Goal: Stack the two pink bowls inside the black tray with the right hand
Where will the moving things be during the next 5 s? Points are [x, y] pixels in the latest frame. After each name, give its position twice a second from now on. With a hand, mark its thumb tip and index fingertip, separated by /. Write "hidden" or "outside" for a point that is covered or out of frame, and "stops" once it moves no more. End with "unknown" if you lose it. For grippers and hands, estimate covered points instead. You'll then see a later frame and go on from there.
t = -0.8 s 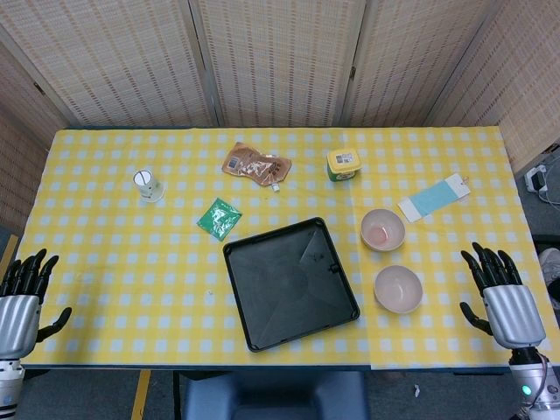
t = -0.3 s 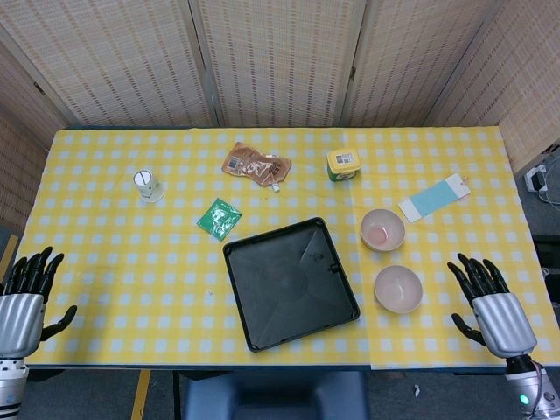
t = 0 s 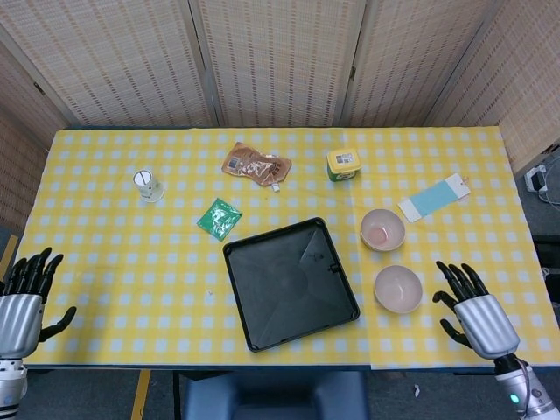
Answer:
pink bowl: [398, 289] [398, 289] [396, 285] [389, 275] [359, 267] [313, 268] [294, 275] stops
left robot hand: [74, 309]/[61, 255] [69, 309]/[54, 256] [64, 310]/[48, 256] [62, 310]/[44, 256] [59, 310]/[41, 256] [51, 310]/[31, 256] [44, 309]/[21, 255] [47, 310]/[27, 256] [58, 311]/[42, 257] stops
right robot hand: [442, 321]/[435, 300] [423, 318]/[417, 301] [408, 312]/[404, 301] [400, 299]/[398, 295] [375, 290]/[373, 286] [331, 288]/[328, 285] [311, 290]/[306, 287] [325, 282]/[309, 266] [375, 266]/[359, 244] [400, 256]/[391, 238] [393, 254]/[386, 241]

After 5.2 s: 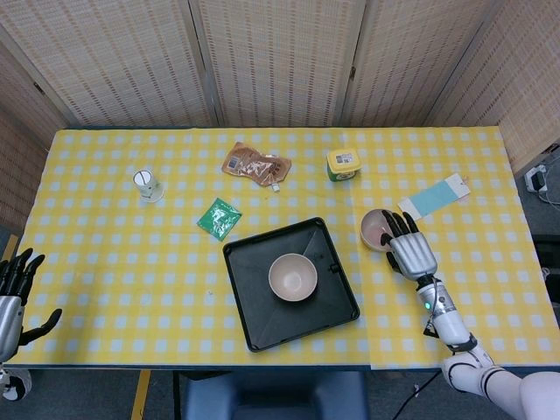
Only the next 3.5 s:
pink bowl with darker pink centre: [382, 230] [373, 230] [336, 239] [300, 260] [284, 272] [288, 275] stops
left robot hand: [59, 311]/[44, 256] [59, 310]/[43, 255] [59, 310]/[44, 256] [52, 307]/[33, 254] [42, 305]/[20, 251] [43, 305]/[21, 251] [43, 305]/[21, 251] [48, 306]/[27, 252]
right robot hand: [388, 253]/[382, 243] [384, 248]/[382, 242] [353, 259]/[350, 254] [321, 277]/[317, 273] [304, 288]/[300, 285] [309, 292]/[303, 288] [317, 293]/[306, 282] [334, 298]/[317, 278]

